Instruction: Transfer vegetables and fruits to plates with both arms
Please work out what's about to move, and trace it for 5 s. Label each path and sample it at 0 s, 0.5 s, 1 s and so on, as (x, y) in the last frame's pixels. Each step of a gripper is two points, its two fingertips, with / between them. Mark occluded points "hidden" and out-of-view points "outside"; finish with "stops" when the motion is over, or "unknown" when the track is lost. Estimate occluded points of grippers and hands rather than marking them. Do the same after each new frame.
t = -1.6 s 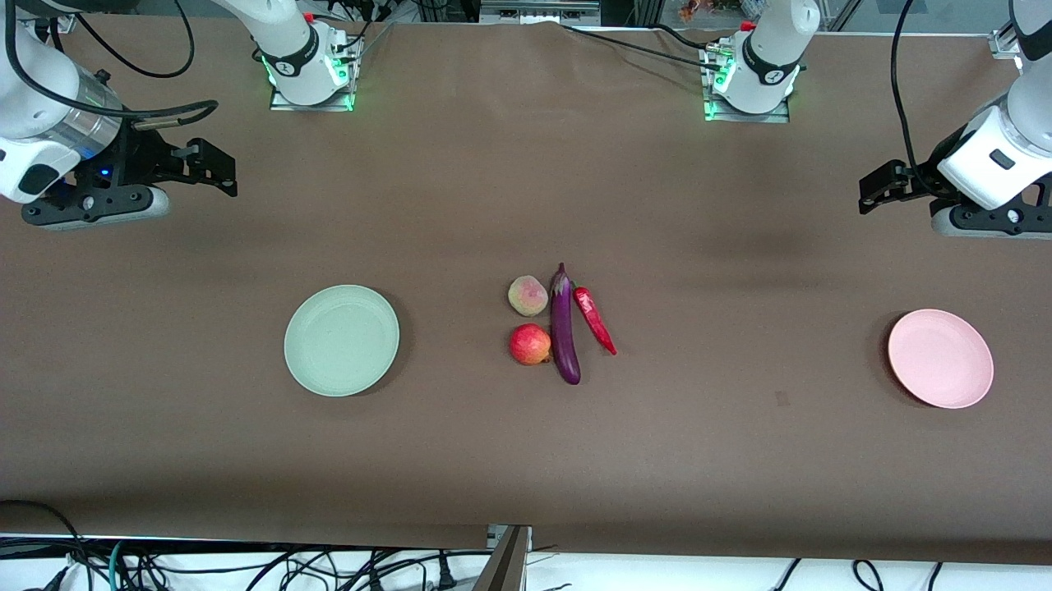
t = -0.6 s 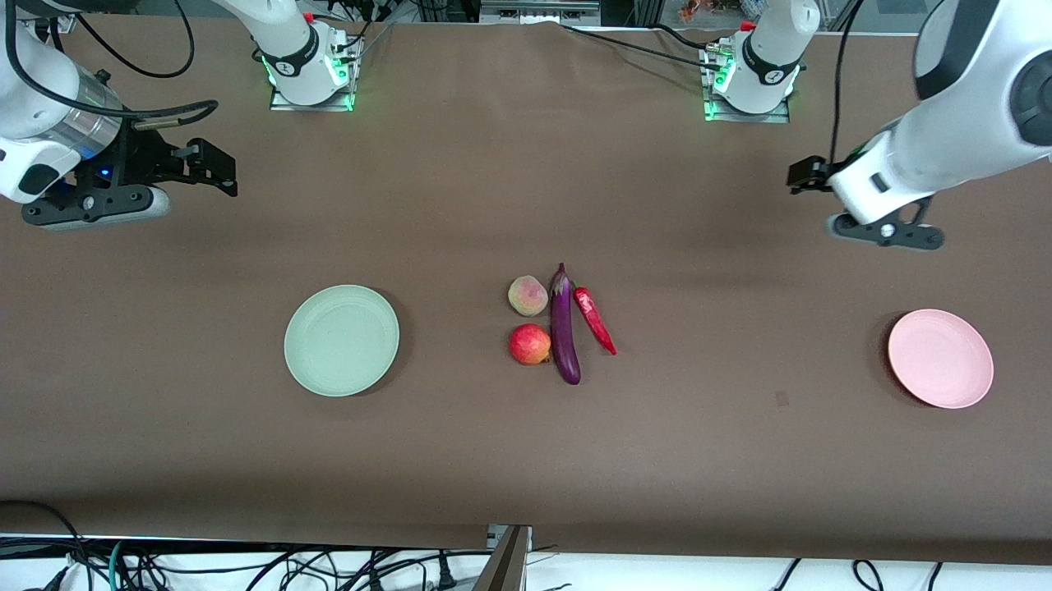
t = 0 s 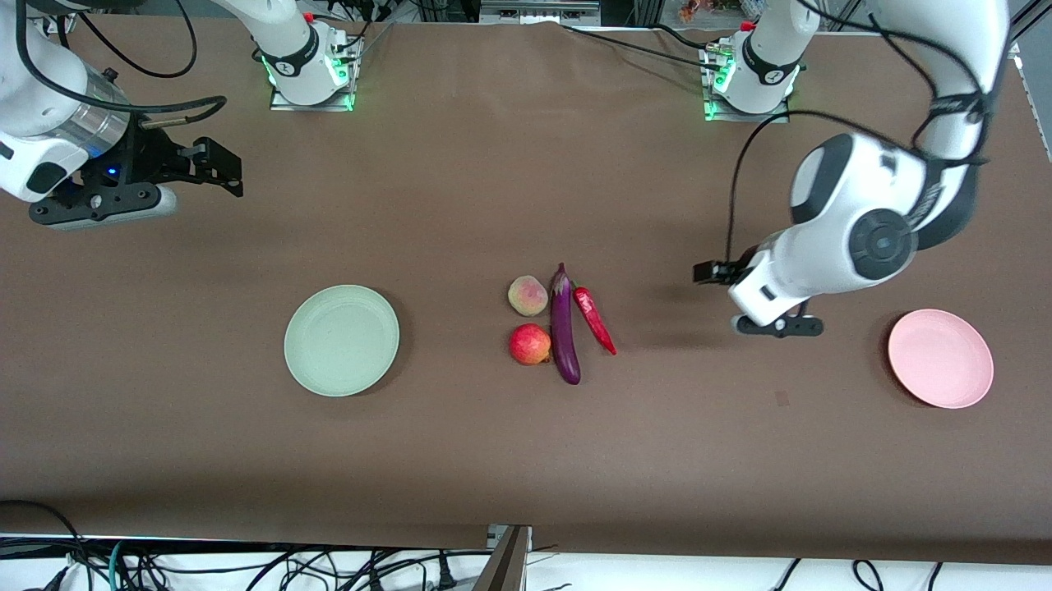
pale pink peach: (528, 295) (528, 295) (528, 295) (528, 295) (528, 295) (528, 295) (528, 295) (528, 295) (526, 297) (498, 310) (395, 337)
red chili pepper: (595, 320) (595, 320) (595, 320) (595, 320) (597, 321) (620, 325) (691, 333) (800, 344) (919, 351) (943, 359) (934, 356)
robot's left gripper: (701, 278)/(751, 280) (597, 310)/(640, 301) (571, 311)/(610, 298) (583, 314)/(621, 305) (579, 320)/(604, 314) (601, 323)/(614, 319) (670, 327)/(683, 323) (768, 338)/(783, 338) (913, 343)/(929, 348) (942, 354)/(962, 363) (923, 350)/(972, 375)
robot's right gripper: (173, 202)/(238, 192) (177, 212)/(242, 203) (190, 225)/(253, 216) (237, 260)/(294, 249) (360, 263)/(413, 257) (475, 279)/(522, 280) (500, 287)/(543, 291) (505, 293)/(547, 296) (509, 296)/(544, 298) (474, 307)/(510, 308) (364, 339)/(402, 332)

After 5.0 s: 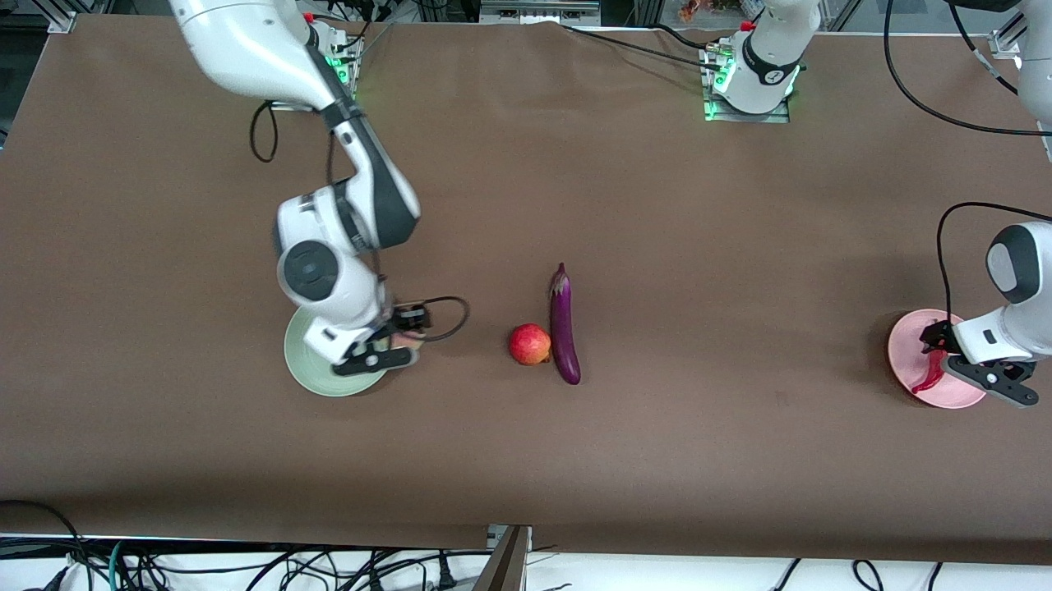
pale pink peach: (398, 337) (372, 343) (347, 350) (335, 353) stops
red pomegranate: (529, 345) (529, 345) (529, 345) (529, 345) (529, 345) (529, 345) (529, 345) (509, 354) (439, 354) (358, 351) (360, 347)
robot's left gripper: (928, 350)/(977, 374) (851, 338)/(895, 370) (676, 315)/(720, 335) (616, 320)/(661, 329) (623, 324)/(668, 333) (623, 324)/(668, 333) (623, 324)/(668, 333) (623, 324)/(668, 333) (600, 324)/(645, 329) (550, 328)/(590, 323) (551, 327)/(580, 322)
robot's right gripper: (376, 336)/(414, 330) (305, 347)/(346, 338) (352, 337)/(398, 336) (460, 321)/(503, 331) (488, 328)/(526, 346) (509, 329)/(545, 348) (510, 334)/(543, 351) (498, 345)/(528, 359) (392, 355)/(428, 359) (334, 352)/(369, 352) (346, 343)/(379, 345)

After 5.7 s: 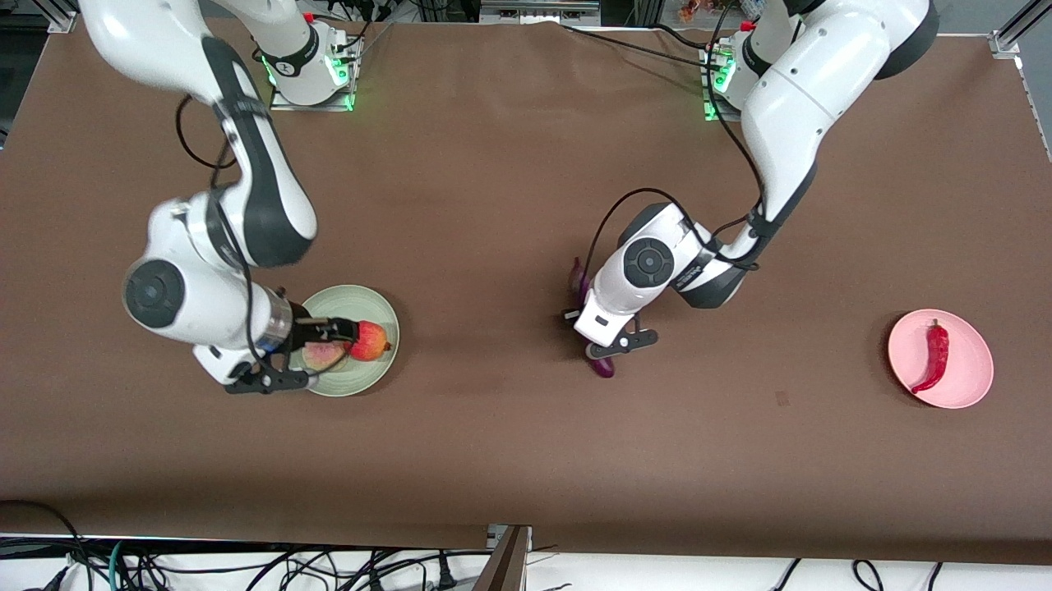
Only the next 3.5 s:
purple eggplant: (590, 320) (711, 312) hidden (944, 341) (941, 346) (935, 342) stops
red chili pepper: (934, 356) (934, 356) (934, 356) (934, 356) (942, 368) (956, 377) stops
robot's left gripper: (578, 323)/(592, 320) (696, 308)/(713, 303) (829, 314)/(848, 313) (934, 333)/(954, 339) (946, 334)/(974, 345) (929, 331)/(980, 350) (878, 296)/(929, 319) (812, 249)/(878, 264)
robot's right gripper: (304, 341)/(352, 338) (197, 232)/(260, 224) (175, 221)/(237, 212) (156, 223)/(219, 216) (147, 230)/(213, 223) (144, 237)/(210, 230) stops

